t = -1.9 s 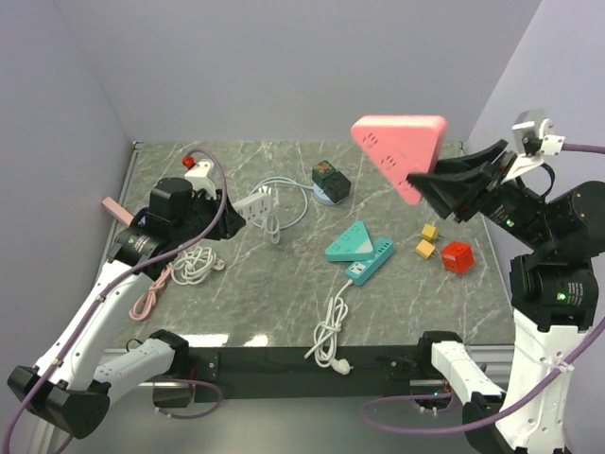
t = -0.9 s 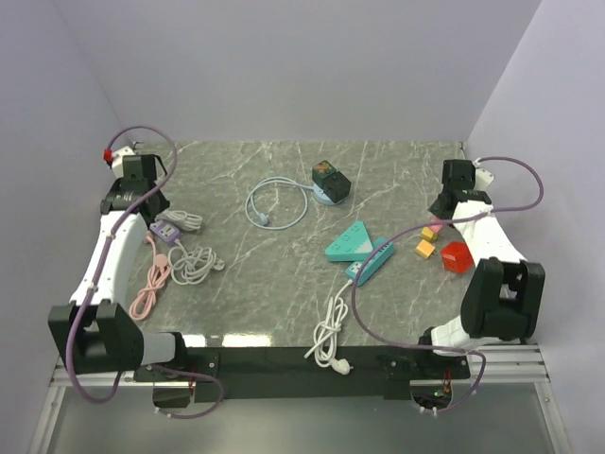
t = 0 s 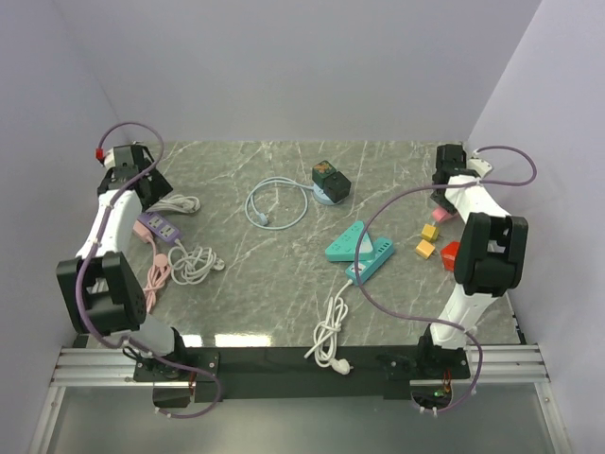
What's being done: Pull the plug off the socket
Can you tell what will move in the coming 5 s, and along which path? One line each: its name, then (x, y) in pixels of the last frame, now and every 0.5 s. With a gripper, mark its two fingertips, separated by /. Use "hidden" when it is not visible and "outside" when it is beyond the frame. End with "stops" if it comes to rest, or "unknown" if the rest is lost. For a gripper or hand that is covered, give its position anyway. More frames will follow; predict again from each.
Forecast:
teal triangular plug adapter: (352, 244) (352, 244) (352, 244) (352, 244) (352, 244) (351, 244) (346, 242) (345, 243) (343, 239) (341, 240) (333, 239)
teal power strip: (370, 261) (370, 261) (370, 261) (370, 261) (370, 261) (369, 261) (365, 257) (365, 255) (364, 248) (358, 247) (357, 250)
robot's left gripper: (135, 213)/(161, 193) (148, 218)/(176, 197) (163, 219)/(190, 201) (216, 224)/(243, 216) (254, 235)/(281, 231) (254, 235)/(281, 230) (253, 234)/(280, 229) (255, 236)/(282, 232) (285, 241)/(316, 244) (294, 254)/(323, 273) (308, 258)/(332, 283)
robot's right gripper: (446, 205)/(454, 212) (444, 209)/(453, 216) (440, 202)/(462, 220) (412, 198)/(438, 216) (382, 242)/(401, 263) (374, 240)/(386, 262) (371, 244)/(375, 254) (370, 241)/(376, 249) (369, 237)/(376, 243) (359, 230)/(366, 236) (354, 235)/(360, 242)

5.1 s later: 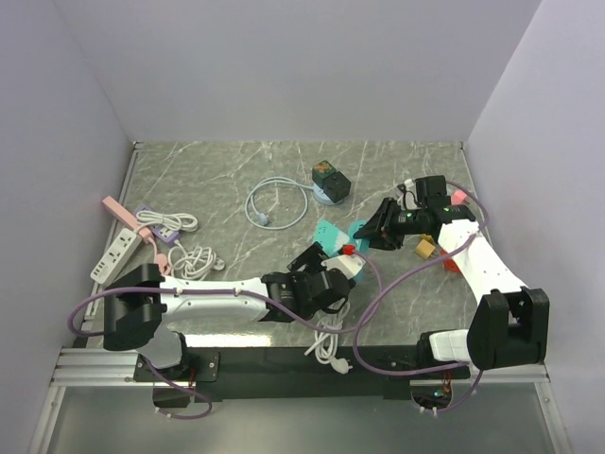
teal triangular plug adapter: (332, 239) (327, 248) (329, 252) (329, 259) (326, 264) (321, 258) (319, 257) (315, 256) (314, 256) (315, 253) (314, 260)
teal power strip: (356, 251) (354, 259) (354, 260) (353, 267) (350, 270) (340, 266) (336, 264) (332, 262) (331, 262) (331, 259) (336, 265)
robot's left gripper: (308, 258)/(329, 281) (308, 263)/(315, 271) (310, 266)/(318, 274) (311, 273)/(318, 281) (307, 276)/(314, 284) (293, 264)/(303, 273) (286, 261)/(298, 270) (282, 260)/(295, 269) (282, 258)/(296, 268) (281, 254)/(296, 263) (290, 265)/(304, 273)
robot's right gripper: (354, 236)/(360, 243) (350, 234)/(360, 248) (346, 230)/(359, 253) (340, 247)/(347, 256) (338, 253)/(346, 261) (332, 250)/(339, 259) (329, 251)/(337, 260) (327, 253)/(336, 261) (324, 253)/(332, 264) (322, 246)/(337, 266) (325, 254)/(338, 272)

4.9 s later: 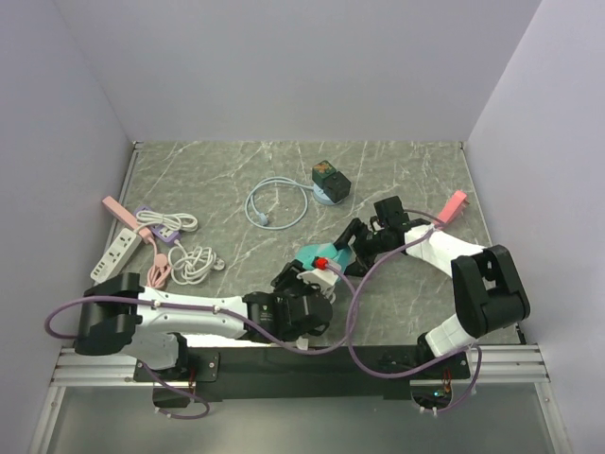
teal triangular plug adapter: (314, 259) (315, 262) (318, 256) (320, 248) (315, 244) (304, 243) (299, 242) (296, 233) (285, 231) (286, 228) (320, 216)
teal power strip: (336, 265) (340, 269) (345, 264) (346, 254) (340, 250) (327, 248) (322, 245) (315, 255) (289, 251) stops
robot's left gripper: (289, 264)/(303, 272) (294, 273)/(307, 281) (291, 260)/(326, 273) (276, 238)/(298, 234) (292, 240)/(302, 235) (300, 242)/(306, 239) (297, 241)/(300, 240) (300, 233)/(301, 231) (287, 231)/(289, 229) (288, 228)/(291, 222) (311, 230)/(313, 224)
robot's right gripper: (325, 254)/(339, 273) (327, 256)/(333, 265) (333, 246)/(339, 253) (328, 230)/(331, 235) (320, 224)/(321, 228) (304, 223)/(305, 227) (301, 217)/(304, 230) (298, 225)/(299, 228) (303, 243)/(303, 243) (321, 221)/(332, 234) (317, 218)/(320, 231)

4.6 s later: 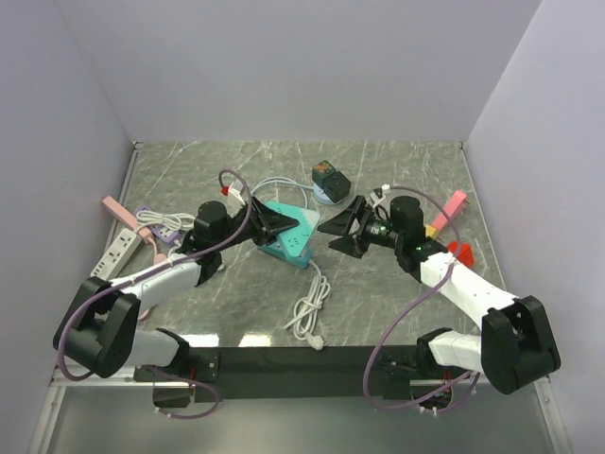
teal triangular plug adapter: (291, 227) (330, 212) (369, 198) (416, 211) (425, 218) (424, 225) stops
teal power strip: (285, 250) (285, 250) (285, 250) (285, 250) (285, 250) (286, 250) (287, 250) (270, 249) (216, 243) (162, 237) (152, 234)
robot's left gripper: (295, 227)/(297, 222) (311, 227)/(312, 221) (279, 236)/(290, 216) (259, 247)/(277, 228) (253, 253)/(275, 237) (263, 254)/(290, 241) (277, 262)/(304, 248) (282, 261)/(293, 254) (199, 239)/(211, 226) (142, 243)/(153, 230) (141, 236)/(164, 210)
robot's right gripper: (318, 227)/(328, 243) (318, 218)/(319, 224) (366, 200)/(367, 208) (420, 196)/(429, 203) (432, 203)/(441, 209) (429, 203)/(451, 219) (391, 214)/(417, 227) (389, 219)/(414, 231) (381, 219)/(406, 230) (362, 212)/(387, 221) (339, 171)/(366, 169)

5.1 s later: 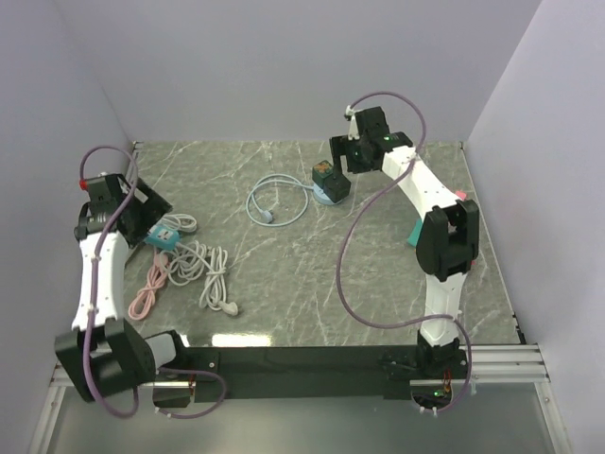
round light blue socket: (327, 192) (328, 201) (326, 213) (305, 240) (295, 262) (295, 274) (295, 275) (294, 273) (295, 265) stops
black cube adapter: (337, 186) (338, 196) (336, 210) (320, 243) (311, 261) (310, 271) (310, 272) (309, 269) (308, 261) (310, 258) (325, 250)
dark green cube adapter: (324, 174) (327, 183) (328, 195) (315, 225) (306, 243) (304, 252) (305, 253) (303, 250) (301, 242) stops
robot's left gripper: (147, 233)/(170, 208) (185, 239)/(208, 219) (235, 240)/(258, 229) (281, 266)/(304, 259) (277, 263)/(298, 255) (283, 259)/(299, 254) (295, 257)/(295, 257) (285, 257)/(300, 254) (269, 262)/(291, 254) (282, 261)/(290, 257) (280, 261)/(284, 259)
robot's right gripper: (335, 174)/(361, 169) (324, 189)/(343, 183) (329, 210)/(348, 207) (307, 247)/(325, 248) (303, 259)/(320, 263) (302, 266)/(318, 271) (301, 267)/(318, 274) (302, 264)/(318, 270) (299, 253)/(315, 258) (301, 253)/(317, 259) (309, 245)/(324, 252)

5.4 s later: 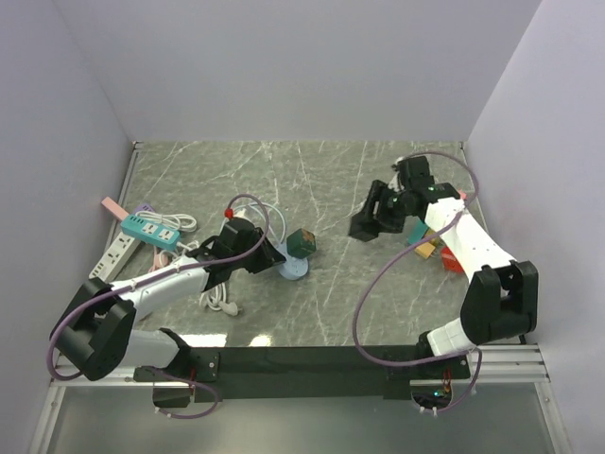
teal triangular plug adapter: (423, 223) (424, 224) (424, 225) (418, 220) (412, 212) (409, 212) (409, 212) (409, 212) (413, 217) hidden hidden
round light blue socket: (292, 264) (293, 267) (293, 270) (294, 270) (295, 270) (296, 270) (294, 270) (295, 269) (304, 265) (303, 264) (295, 267)
black cube adapter: (364, 227) (391, 219) (403, 218) (389, 232) (385, 236) stops
dark green cube adapter: (301, 243) (302, 246) (304, 250) (306, 251) (306, 252) (307, 252) (304, 252) (305, 251) (317, 247) (331, 239) (339, 235)
robot's left gripper: (278, 261)/(283, 258) (276, 264)/(282, 261) (278, 266)/(284, 263) (280, 266)/(286, 263) (281, 266)/(287, 263) (282, 266)/(288, 264) (279, 266)/(292, 261) (284, 264)/(290, 262) (292, 260)/(299, 257) (292, 259)/(299, 256) (284, 265)/(291, 262)
robot's right gripper: (356, 222)/(374, 229) (399, 210)/(418, 218) (399, 203)/(424, 213) (347, 212)/(375, 220) (305, 238)/(327, 248) (295, 248)/(318, 258) (295, 250)/(311, 257) (295, 249)/(310, 256) (311, 245)/(325, 252) (316, 243)/(332, 249) (361, 215)/(379, 223)

